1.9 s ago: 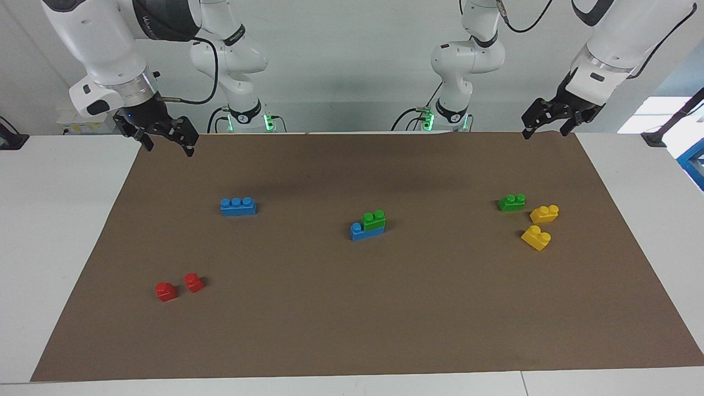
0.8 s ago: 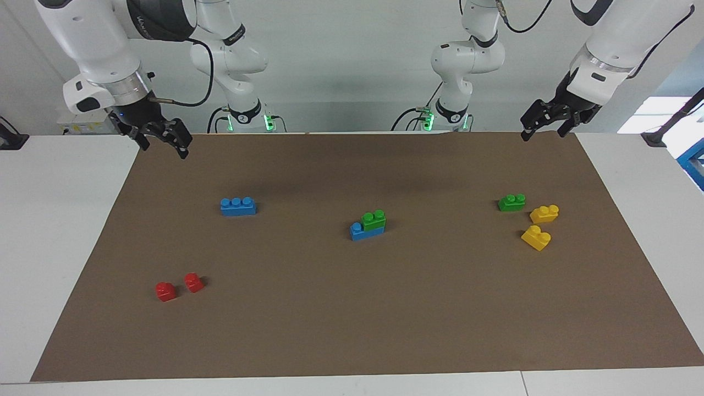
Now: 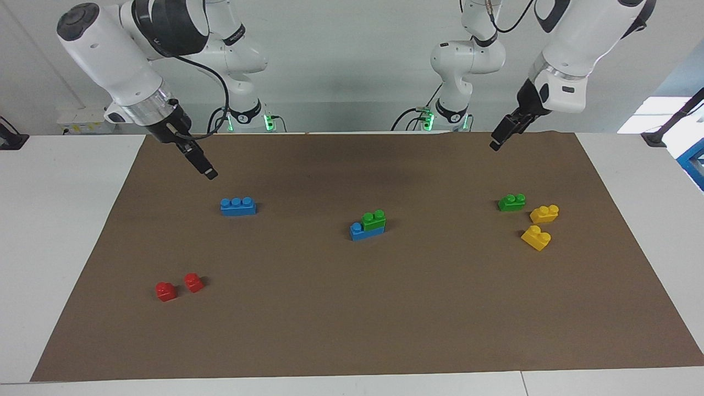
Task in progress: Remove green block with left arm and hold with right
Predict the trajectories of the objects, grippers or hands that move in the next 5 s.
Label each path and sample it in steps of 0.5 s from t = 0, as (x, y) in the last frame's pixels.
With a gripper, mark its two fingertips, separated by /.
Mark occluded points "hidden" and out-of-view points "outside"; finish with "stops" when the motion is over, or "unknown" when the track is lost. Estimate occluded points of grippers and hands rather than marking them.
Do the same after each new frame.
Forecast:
robot's left gripper: (478, 157)/(490, 136) (450, 167)/(440, 143) (416, 184)/(404, 160) (397, 200)/(384, 176) (387, 212)/(375, 188) (380, 219)/(368, 195) (383, 225)/(370, 202) (384, 228)/(371, 204) stops
robot's right gripper: (224, 160)/(232, 183) (264, 175)/(267, 201) (289, 182)/(292, 208) (302, 188)/(306, 215) (312, 197)/(317, 222) (328, 209)/(332, 234) (337, 210)/(341, 235) (348, 209)/(353, 233) (351, 215)/(356, 239) (354, 221)/(359, 246) (356, 223)/(361, 247)

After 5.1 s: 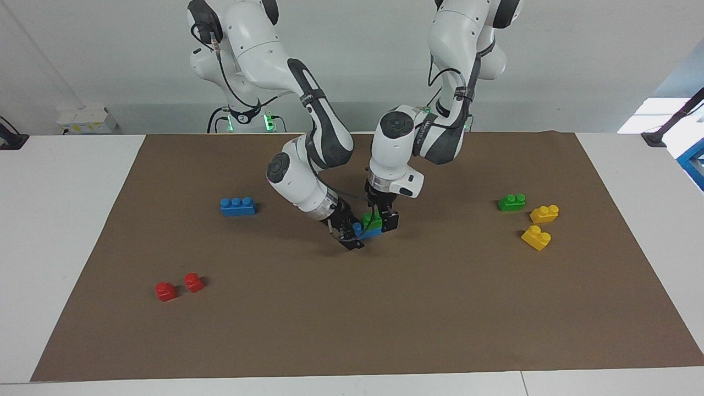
green block: (374, 220) (374, 221) (376, 225) (377, 225) (378, 225) (396, 206) (442, 208) (487, 217) (494, 224) (499, 230) (501, 233)
blue block: (367, 230) (368, 231) (372, 235) (372, 235) (372, 235) (372, 235) (373, 234) (335, 235) (286, 237) (249, 241) (236, 242)
robot's left gripper: (385, 231)/(371, 208) (384, 233)/(371, 210) (385, 233)/(371, 210) (384, 233)/(377, 221) (384, 232)/(379, 223) (403, 212)/(398, 203) (447, 216)/(446, 206) (492, 226)/(494, 217) (498, 234)/(501, 226) (504, 241)/(507, 233) (504, 243)/(509, 232)
robot's right gripper: (357, 225)/(362, 247) (359, 228)/(362, 246) (360, 233)/(362, 242) (360, 233)/(362, 242) (361, 233)/(362, 242) (360, 235)/(362, 244) (364, 233)/(365, 242) (324, 235)/(325, 245) (270, 236)/(270, 246) (226, 243)/(227, 253) (227, 241)/(227, 251)

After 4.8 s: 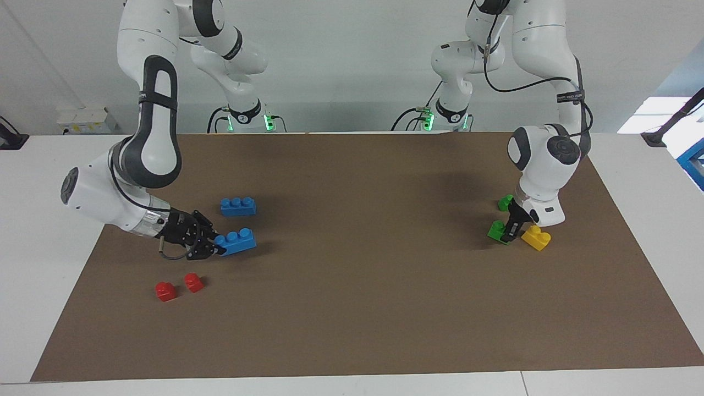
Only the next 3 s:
robot's left gripper: (505, 241)/(508, 233) (505, 245)/(514, 226) (520, 237)/(535, 218) (532, 212)/(555, 198) (538, 169)/(569, 159) (539, 151)/(573, 144) (538, 147)/(575, 144)
robot's right gripper: (226, 241)/(226, 251) (226, 242)/(227, 252) (227, 242)/(227, 252) (220, 228)/(219, 252) (191, 200)/(197, 221) (141, 152)/(171, 160) (124, 131)/(165, 135)

